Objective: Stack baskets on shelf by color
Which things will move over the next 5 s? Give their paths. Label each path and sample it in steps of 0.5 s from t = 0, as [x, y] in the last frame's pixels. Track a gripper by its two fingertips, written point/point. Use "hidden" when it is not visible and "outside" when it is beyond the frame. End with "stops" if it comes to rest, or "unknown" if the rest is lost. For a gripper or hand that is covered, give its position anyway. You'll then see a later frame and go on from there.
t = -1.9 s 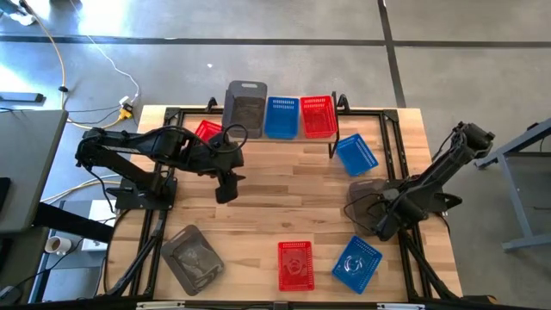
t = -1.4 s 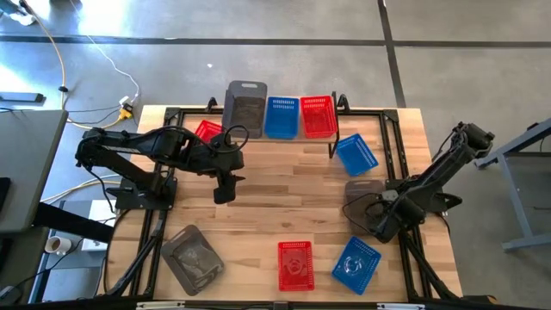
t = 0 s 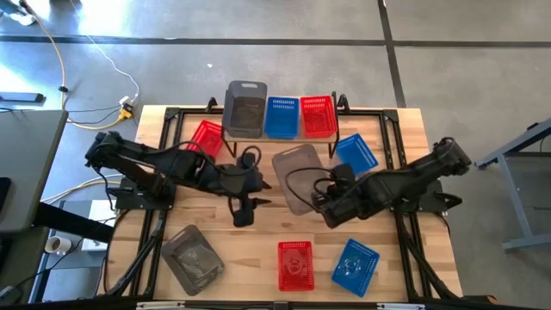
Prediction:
gray plastic bin: [302, 179] [286, 175] [275, 170] [270, 168] [270, 168] [272, 164] [273, 155] [257, 125] [244, 97] stops
robot's left gripper: [271, 189]/[271, 202] [276, 194]/[276, 206] [280, 196]/[280, 208] [276, 196]/[277, 204] [275, 203]/[275, 203] [271, 201]/[271, 201] [262, 189]/[262, 189] [243, 161]/[243, 161] [232, 129]/[232, 129] [227, 122]/[227, 122] [226, 122]/[226, 122]
robot's right gripper: [328, 189]/[328, 189] [311, 183]/[311, 183] [303, 178]/[303, 178] [299, 179]/[299, 179] [298, 179]/[298, 179] [295, 176]/[302, 172] [295, 154]/[302, 147] [299, 142]/[308, 135] [304, 133]/[313, 126] [305, 126]/[313, 119] [308, 119]/[316, 113]

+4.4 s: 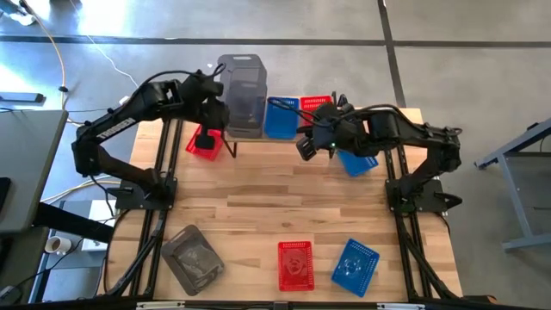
gray plastic bin: [241, 90] [241, 94] [243, 98] [243, 100] [242, 102] [245, 105] stops
robot's left gripper: [228, 121]/[228, 121] [226, 122]/[226, 122] [227, 124]/[227, 124] [227, 125]/[227, 125] [226, 123]/[226, 125] [229, 114]/[229, 120] [232, 116]/[232, 122] [233, 153]/[232, 159] [232, 164]/[232, 170] [232, 160]/[233, 165] [231, 165]/[233, 170]
robot's right gripper: [304, 127]/[313, 121] [307, 120]/[315, 114] [308, 119]/[317, 113] [309, 120]/[318, 113] [309, 120]/[318, 113] [309, 121]/[317, 115] [303, 145]/[310, 139] [300, 192]/[305, 184] [298, 247]/[299, 237] [308, 275]/[306, 264] [297, 285]/[295, 274]

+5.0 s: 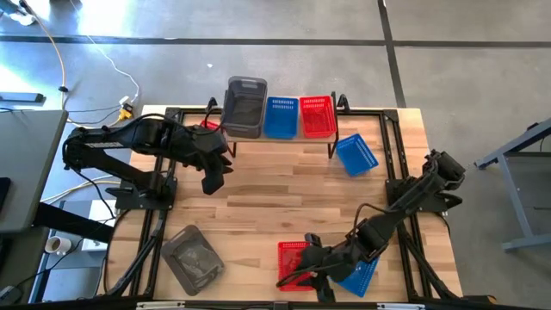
red plastic basket: [295, 266] [295, 266] [295, 266] [295, 265] [293, 263] [289, 251] [294, 216] [306, 166] [316, 127] [319, 112] [318, 108]
robot's left gripper: [231, 165]/[233, 170] [231, 164]/[233, 170] [231, 164]/[233, 170] [231, 163]/[233, 168] [231, 163]/[233, 168] [232, 163]/[233, 169] [232, 163]/[233, 169] [232, 163]/[233, 169] [232, 155]/[233, 161] [231, 148]/[233, 154] [231, 148]/[233, 154]
robot's right gripper: [297, 285]/[295, 274] [295, 293]/[294, 282] [298, 296]/[297, 285] [300, 296]/[298, 285] [301, 290]/[300, 289] [293, 277]/[293, 277] [286, 235]/[286, 235] [303, 191]/[303, 191] [319, 147]/[319, 147] [326, 128]/[326, 128] [324, 126]/[324, 126]

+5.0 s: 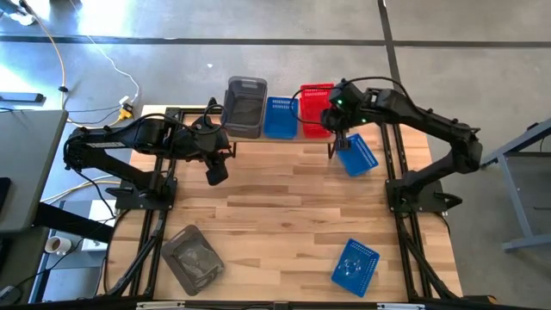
robot's left gripper: [231, 148]/[233, 154] [231, 148]/[233, 154] [231, 148]/[233, 154] [231, 148]/[233, 154] [232, 148]/[233, 154] [230, 159]/[232, 165] [232, 170]/[232, 176] [231, 176]/[232, 182] stops
robot's right gripper: [324, 126]/[324, 126] [323, 130]/[323, 130] [324, 128]/[324, 128] [324, 131]/[325, 124] [330, 138]/[333, 131] [331, 166]/[334, 160] [339, 201]/[346, 197] [352, 235]/[359, 234] [359, 259]/[366, 258] [368, 276]/[375, 274] [371, 271]/[378, 269]

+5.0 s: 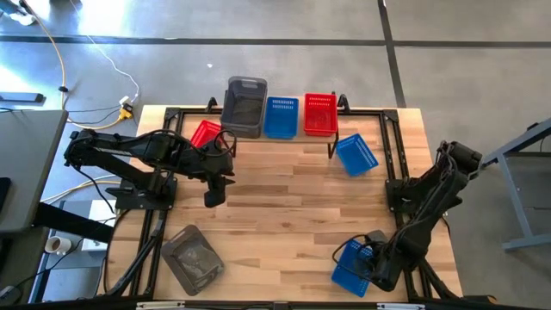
blue plastic basket: [356, 267] [356, 267] [350, 270] [343, 275] [324, 249] [306, 223] [290, 201] [285, 196] [280, 195] [278, 195] [275, 194]
robot's left gripper: [234, 176]/[235, 182] [238, 176]/[239, 182] [238, 176]/[239, 182] [238, 176]/[239, 182] [242, 181]/[242, 187] [249, 202]/[248, 210] [260, 209]/[259, 221] [272, 214]/[270, 226] [275, 217]/[272, 228] [273, 218]/[272, 222] [273, 216]/[272, 221]
robot's right gripper: [371, 271]/[378, 269] [370, 272]/[378, 270] [365, 271]/[371, 270] [353, 270]/[353, 270] [327, 241]/[327, 241] [310, 209]/[310, 209] [302, 195]/[302, 195] [298, 191]/[298, 191] [293, 190]/[293, 190] stops

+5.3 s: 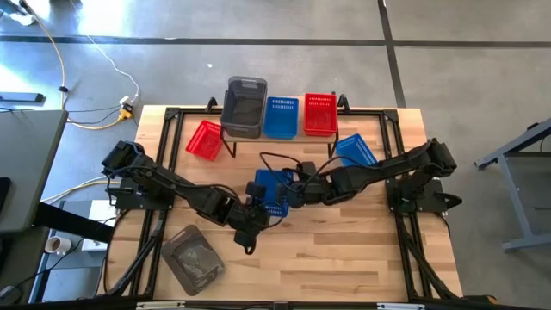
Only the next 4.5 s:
blue plastic basket: [272, 193] [273, 192] [273, 194] [274, 186] [275, 170] [269, 118] [277, 101] [280, 102] [281, 106] [282, 111]
robot's left gripper: [267, 209]/[265, 216] [268, 212]/[268, 212] [267, 216]/[267, 216] [267, 215]/[267, 215] [268, 193]/[268, 193] [267, 143]/[267, 143] [274, 119]/[274, 119] [279, 125]/[279, 125] [275, 123]/[275, 123] [277, 127]/[277, 127]
robot's right gripper: [285, 190]/[285, 190] [286, 192]/[286, 192] [284, 192]/[288, 191] [293, 186]/[300, 185] [307, 172]/[314, 169] [312, 158]/[319, 154] [315, 150]/[322, 146] stops

